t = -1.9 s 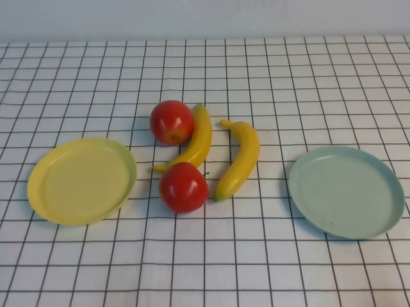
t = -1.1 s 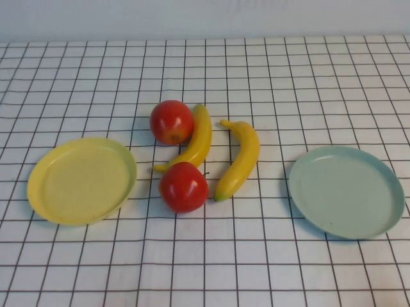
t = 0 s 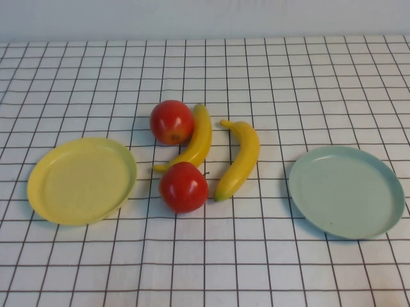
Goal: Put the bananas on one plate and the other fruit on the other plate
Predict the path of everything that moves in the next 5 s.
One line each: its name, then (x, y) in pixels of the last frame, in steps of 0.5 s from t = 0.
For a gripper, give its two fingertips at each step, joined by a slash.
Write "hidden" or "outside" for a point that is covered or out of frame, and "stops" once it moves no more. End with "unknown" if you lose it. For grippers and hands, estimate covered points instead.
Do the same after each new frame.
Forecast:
red apple: (184, 187) (184, 187) (184, 187) (184, 187) (184, 187) (184, 187) (184, 185) (178, 165) (134, 156) (81, 150) (89, 158)
robot's left gripper: outside outside outside (30, 147)/(80, 166) (153, 157)/(181, 188) (170, 160)/(193, 190) (174, 163)/(195, 192) (172, 157)/(193, 182) (75, 110)/(107, 128) (65, 132)/(96, 145) (54, 138)/(90, 150)

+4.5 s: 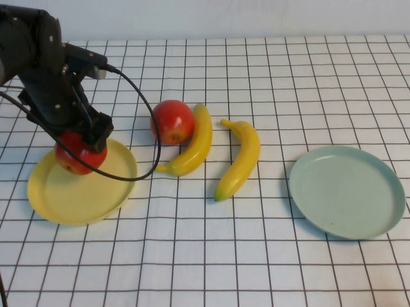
red apple: (81, 150) (89, 158) (97, 166) (108, 166) (114, 166) stops
red apple: (172, 122) (172, 122) (172, 122) (172, 123) (174, 121) (165, 113) (102, 99) (61, 142) (61, 182) (73, 197) (71, 197)
robot's left gripper: (65, 132)/(96, 145) (54, 138)/(90, 150) (80, 90)/(116, 102) (154, 101)/(182, 119) (161, 104)/(183, 128) (161, 106)/(181, 124) (97, 46)/(126, 65) (31, 147)/(65, 156) (39, 150)/(78, 159) (33, 133)/(73, 144) (13, 109)/(16, 109)

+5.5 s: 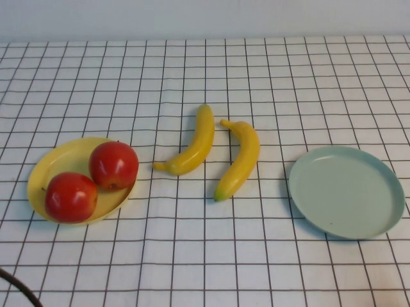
robot's right gripper: outside outside outside outside outside outside outside outside (363, 170)/(363, 170) (269, 151)/(270, 151) (235, 158)/(263, 156)

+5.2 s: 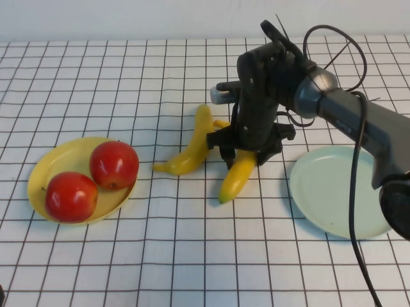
yellow banana: (193, 146) (177, 148) (177, 148) (177, 148) (177, 148) (177, 148) (178, 146) (180, 142) (218, 150) (309, 175) (337, 195)
yellow banana: (240, 159) (233, 109) (296, 140) (360, 171) (373, 186) (366, 188) (367, 187) stops
robot's right gripper: (233, 162)/(260, 160) (233, 107)/(252, 106) (338, 170)/(361, 167) (377, 173)/(404, 170) (329, 141)/(359, 139) (223, 137)/(250, 133) (178, 140)/(204, 138) (178, 155)/(198, 153) (190, 112)/(210, 109) (305, 177)/(328, 174) (339, 200)/(361, 196)

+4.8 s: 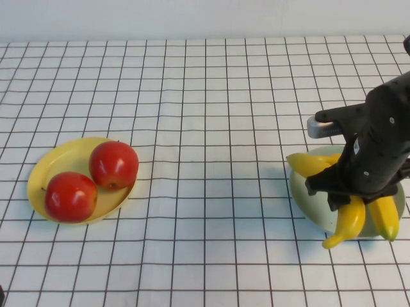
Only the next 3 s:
robot's right gripper: (335, 202)/(358, 199) (347, 202)/(374, 197) (368, 153)/(377, 152) outside outside outside outside

